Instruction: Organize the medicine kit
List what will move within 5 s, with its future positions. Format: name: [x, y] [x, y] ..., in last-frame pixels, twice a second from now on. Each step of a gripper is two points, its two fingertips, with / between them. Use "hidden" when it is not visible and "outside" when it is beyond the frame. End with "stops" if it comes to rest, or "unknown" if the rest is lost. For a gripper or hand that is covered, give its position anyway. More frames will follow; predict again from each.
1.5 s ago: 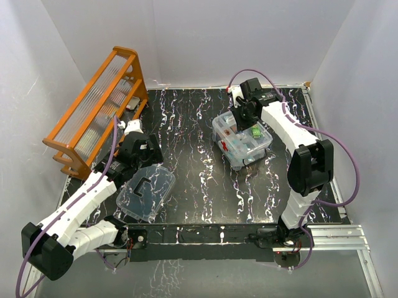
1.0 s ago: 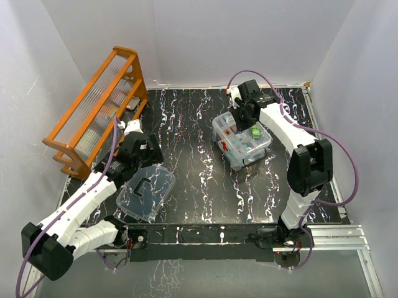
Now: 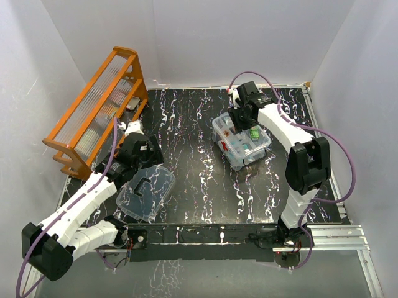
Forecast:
clear plastic medicine box: [241, 141] [241, 140] [240, 140] [232, 143] [224, 144] stops
clear lid with black handle: [146, 192] [146, 192] [146, 192] [146, 192] [146, 192] [155, 191] [167, 189] [167, 189] [167, 189] [169, 184] [170, 181]
robot's left gripper: [143, 158]/[161, 154] [143, 159]/[162, 155] [142, 164]/[165, 160] [139, 178]/[161, 172] [137, 185]/[152, 180] [146, 188]/[159, 183] [161, 185]/[172, 177] [145, 181]/[162, 177] [145, 185]/[162, 183] stops
robot's right gripper: [237, 131]/[245, 128] [257, 106]/[277, 107] [245, 123]/[261, 130] [237, 132]/[251, 142] [228, 136]/[244, 144] [230, 132]/[248, 138] [204, 141]/[224, 142] [179, 156]/[198, 155] [181, 153]/[200, 153] stops

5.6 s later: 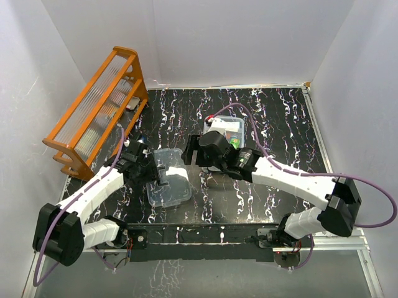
clear lid with black handle: [169, 178] [176, 159] [186, 149] [198, 143] [210, 137] [222, 131] [223, 135] [222, 137] [223, 138] [224, 138] [218, 142]
robot's left gripper: [147, 182]/[158, 178] [153, 164]/[164, 160] [166, 156]/[176, 153] [173, 152]/[182, 149] [177, 138]/[191, 132] [180, 136]/[194, 130] [191, 145]/[203, 138] [199, 149]/[207, 144] [202, 147]/[208, 144] [201, 148]/[209, 145] [198, 146]/[205, 144]
robot's right gripper: [183, 155]/[201, 156] [193, 140]/[212, 142] [195, 146]/[211, 148] [199, 144]/[204, 146] [218, 126]/[220, 128] [231, 119]/[232, 122] [239, 127]/[242, 131] [241, 134]/[244, 138] [244, 137]/[251, 142] [244, 143]/[251, 147] [232, 151]/[236, 154]

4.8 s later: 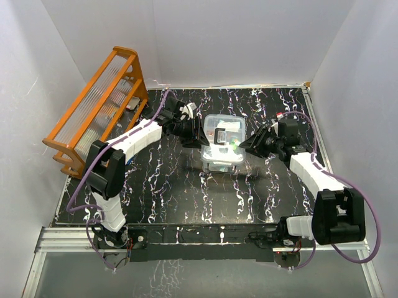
clear plastic medicine box: [223, 144] [209, 152] [206, 154] [206, 154] [206, 154] [206, 157] stops
clear lid with black handle: [223, 139] [209, 146] [206, 148] [206, 148] [206, 148] [205, 151] stops
robot's left gripper: [201, 147]/[208, 145] [187, 140]/[194, 138] [177, 140]/[190, 139] [156, 139]/[176, 134] [169, 163]/[182, 154] [178, 164]/[185, 159] [181, 157]/[187, 153] [174, 155]/[186, 149] [154, 152]/[173, 145] [161, 163]/[175, 152] [171, 162]/[177, 145]
robot's right gripper: [240, 146]/[244, 149] [211, 163]/[215, 166] [210, 155]/[221, 164] [216, 129]/[235, 132] [221, 137]/[235, 138] [225, 148]/[234, 149] [229, 155]/[239, 159] [232, 133]/[248, 139] [195, 141]/[218, 139] [194, 148]/[217, 143] [192, 150]/[215, 144]

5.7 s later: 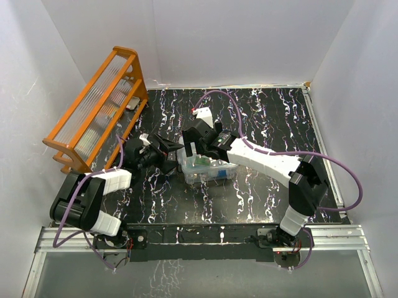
clear plastic medicine box: [208, 158] [208, 158] [208, 158] [208, 158] [208, 158] [208, 158] [208, 158] [208, 158] [208, 158] [200, 158] [191, 160]
clear lid with black handle: [208, 151] [208, 151] [208, 151] [208, 151] [208, 151] [208, 151] [208, 151] [208, 151] [208, 151] [200, 152] [191, 154]
robot's left gripper: [179, 162]/[183, 145] [178, 156]/[184, 143] [178, 155]/[185, 146] [176, 155]/[183, 149] [178, 154]/[183, 150] [178, 153]/[182, 152] [179, 153]/[183, 152] [175, 148]/[188, 145] [175, 149]/[189, 146] [171, 148]/[186, 146] [159, 139]/[181, 139]
robot's right gripper: [191, 149]/[214, 144] [192, 149]/[214, 144] [192, 148]/[214, 144] [192, 148]/[214, 144] [192, 148]/[214, 144] [193, 147]/[214, 144] [194, 146]/[214, 143] [209, 133]/[230, 133] [231, 144]/[242, 146] [225, 147]/[230, 149] [211, 155]/[217, 158]

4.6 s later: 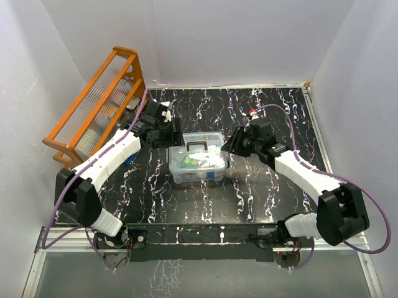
clear plastic medicine box: [198, 158] [189, 160] [185, 161] stops
clear lid with black handle: [198, 152] [189, 154] [185, 155] stops
robot's left gripper: [169, 146]/[184, 144] [159, 138]/[181, 139] [174, 141]/[194, 145] [178, 144]/[198, 150] [180, 143]/[199, 150] [180, 144]/[200, 150] [181, 144]/[200, 150] stops
robot's right gripper: [222, 149]/[227, 151] [211, 155]/[218, 157] [212, 147]/[227, 154] [210, 152]/[224, 161] [208, 154]/[218, 164] [207, 155]/[215, 165] [210, 153]/[219, 161] [212, 151]/[221, 157] [209, 151]/[218, 156] [210, 153]/[217, 156] [212, 154]/[217, 155]

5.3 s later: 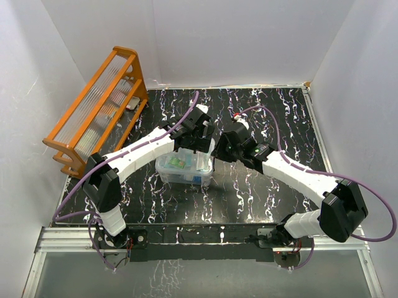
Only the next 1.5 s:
robot's left gripper: [183, 143]/[203, 148] [172, 140]/[195, 144] [132, 142]/[158, 142] [94, 143]/[121, 143]
robot's right gripper: [212, 154]/[215, 155] [213, 145]/[226, 149] [233, 141]/[256, 145] [279, 130]/[307, 135]

